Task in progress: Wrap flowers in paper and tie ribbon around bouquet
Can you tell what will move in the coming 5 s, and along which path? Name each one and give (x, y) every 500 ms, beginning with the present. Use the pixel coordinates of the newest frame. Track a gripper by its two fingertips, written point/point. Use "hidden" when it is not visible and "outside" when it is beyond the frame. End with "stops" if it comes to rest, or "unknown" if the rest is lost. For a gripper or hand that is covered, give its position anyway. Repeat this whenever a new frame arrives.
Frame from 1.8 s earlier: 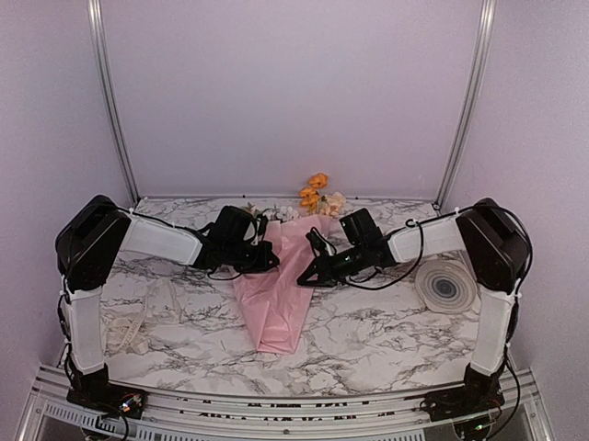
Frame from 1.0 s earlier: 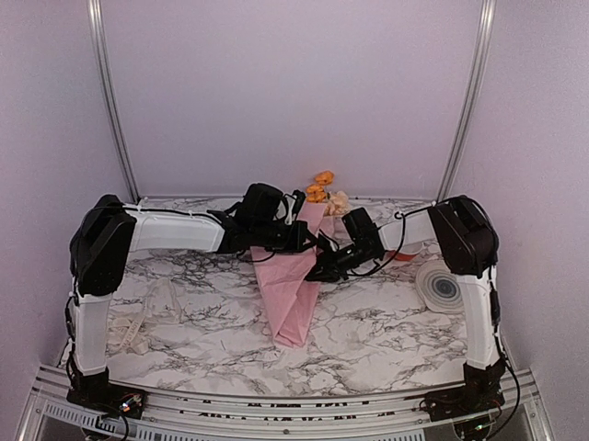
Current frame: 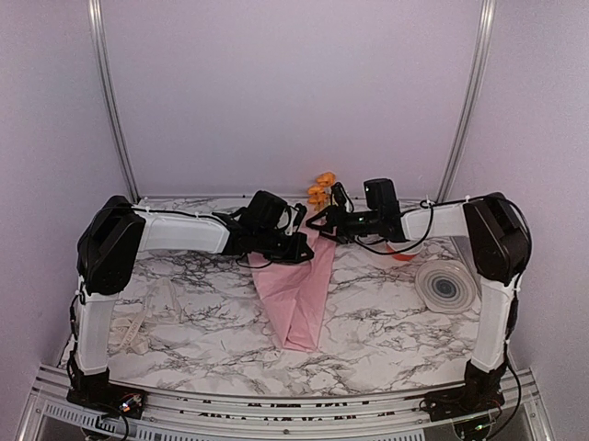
pink wrapping paper: (296, 280) (295, 274) (293, 268) (294, 269) (297, 270) (306, 271) stops
bunch of orange and white flowers: (308, 214) (307, 215) (306, 215) (315, 215) (324, 216) (335, 218) stops
robot's left gripper: (312, 256)/(312, 256) (308, 257)/(317, 259) (335, 312)/(341, 324) (290, 331)/(297, 341) (285, 334)/(294, 346) (296, 311)/(310, 333) (290, 313)/(305, 343) (304, 327)/(306, 332) (303, 335)/(307, 346) (297, 305)/(308, 332) (306, 316)/(306, 316)
robot's right gripper: (308, 224)/(317, 232) (316, 233)/(316, 233) (317, 239)/(317, 239) (318, 246)/(318, 246) (330, 240)/(330, 240) (335, 253)/(335, 253) (335, 253)/(335, 253) (334, 252)/(334, 252) (336, 240)/(336, 240) (336, 237)/(336, 237) (341, 251)/(341, 251)

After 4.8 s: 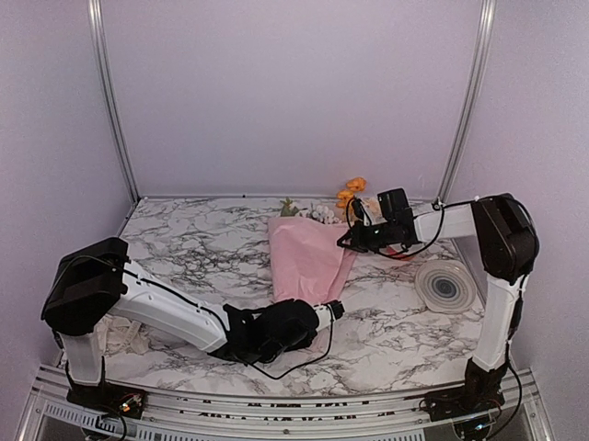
robot's left gripper: (305, 312)/(305, 312) (312, 323)/(312, 323) (317, 345)/(318, 355) (325, 308)/(327, 314) (310, 324)/(311, 330) (310, 325)/(312, 340) (313, 323)/(315, 343) (314, 322)/(315, 344) (314, 322)/(315, 344) (326, 341)/(327, 361) (330, 323)/(333, 334)
robot's right gripper: (339, 243)/(339, 243) (340, 258)/(340, 258) (340, 257)/(340, 257) (340, 257)/(340, 257) (340, 258)/(340, 258) (341, 249)/(342, 250) (344, 259)/(362, 265) (338, 275)/(352, 284) (339, 287)/(340, 287) stops

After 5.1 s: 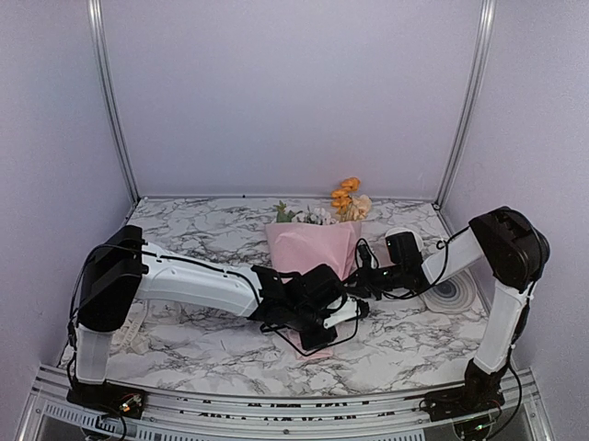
pink wrapping paper: (313, 278) (313, 278) (312, 279) (311, 281) (307, 282) (295, 285) (288, 287) (281, 289) stops
cream ribbon: (133, 324) (133, 324) (133, 324) (133, 324) (144, 312) (186, 261) (181, 293) (177, 324) stops
robot's left gripper: (328, 327)/(332, 338) (320, 324)/(325, 339) (238, 269)/(261, 281) (163, 312)/(189, 315) (200, 299)/(200, 299) (203, 150)/(203, 150) (178, 209)/(178, 209) (98, 261)/(133, 252) (183, 256)/(208, 262) (277, 305)/(301, 318) (270, 324)/(293, 340)

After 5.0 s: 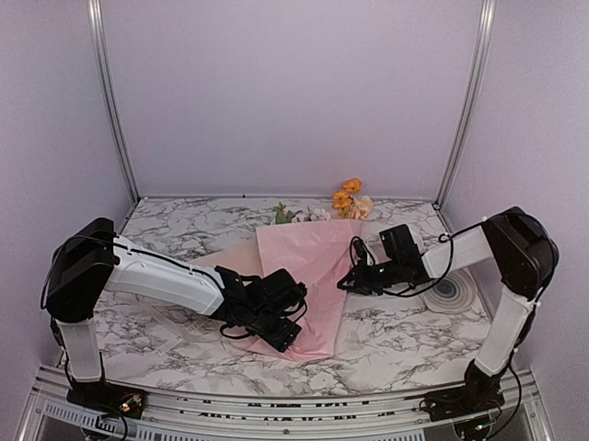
pink wrapping paper: (281, 289) (281, 289) (281, 289) (281, 289) (284, 288) (297, 284) (310, 280) (311, 282) (312, 278) stops
robot's left gripper: (270, 324)/(293, 340) (270, 324)/(293, 340) (266, 322)/(290, 339) (189, 302)/(217, 299) (202, 314)/(219, 308) (236, 287)/(236, 287) (300, 263)/(300, 263) (301, 281)/(301, 281) (312, 274)/(312, 274) (333, 281)/(333, 281) (328, 284)/(328, 284)
robot's right gripper: (338, 286)/(339, 286) (332, 273)/(336, 273) (310, 339)/(310, 339) (310, 339)/(310, 339) (309, 338)/(309, 338) (308, 338)/(308, 338) (304, 336)/(304, 336) (311, 312)/(313, 312) (330, 302)/(332, 302) (328, 303)/(330, 304) (348, 274)/(356, 278)

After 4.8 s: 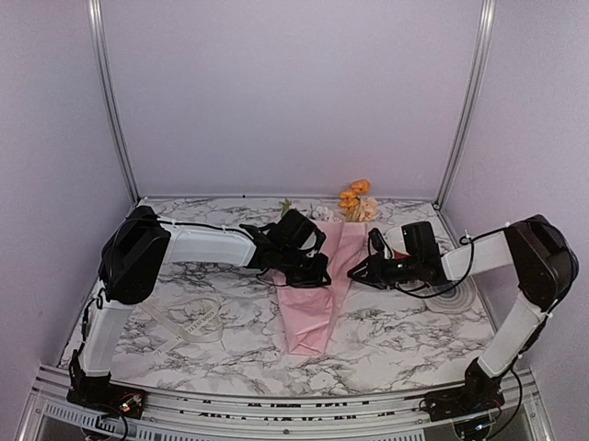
robot's left gripper: (329, 284)/(329, 284) (336, 275)/(336, 275) (340, 277)/(340, 277) (330, 285)/(330, 285) (330, 284)/(330, 284) (329, 285)/(330, 285) (321, 269)/(335, 275) (325, 316)/(332, 327) (317, 340)/(321, 353) (311, 332)/(312, 336) (308, 332)/(313, 348)
robot's right gripper: (347, 275)/(353, 278) (344, 282)/(346, 283) (331, 283)/(331, 283) (345, 263)/(347, 265) (335, 243)/(344, 248) (339, 252)/(339, 252) (353, 262)/(353, 262) (353, 270)/(353, 270) (352, 271)/(352, 271) (352, 271)/(352, 271) (354, 266)/(356, 267)

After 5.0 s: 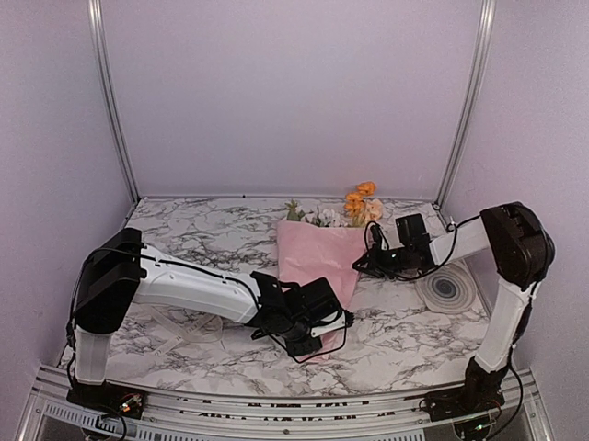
pink wrapping paper: (319, 277) (320, 282) (320, 283) (320, 283) (321, 284) (322, 286) (323, 287) (323, 288) (322, 285) (311, 271) (307, 265)
cream ribbon: (179, 322) (179, 322) (179, 322) (179, 322) (177, 319) (175, 314) (174, 309) (187, 286) (226, 320) (255, 338) (270, 346)
robot's left gripper: (308, 332)/(313, 348) (313, 332)/(316, 353) (314, 332)/(317, 354) (314, 332)/(317, 354) (298, 295)/(312, 313) (216, 319)/(240, 331) (219, 318)/(219, 318) (186, 154)/(186, 154) (263, 291)/(263, 291) (352, 361)/(352, 361) (353, 364)/(353, 364)
robot's right gripper: (354, 266)/(356, 267) (354, 269)/(369, 278) (348, 275)/(358, 285) (348, 287)/(348, 287) (350, 286)/(350, 286) (351, 286)/(351, 286) (353, 285)/(353, 285) (353, 283)/(353, 283) (351, 279)/(351, 279) (338, 266)/(338, 266) (331, 261)/(331, 261)

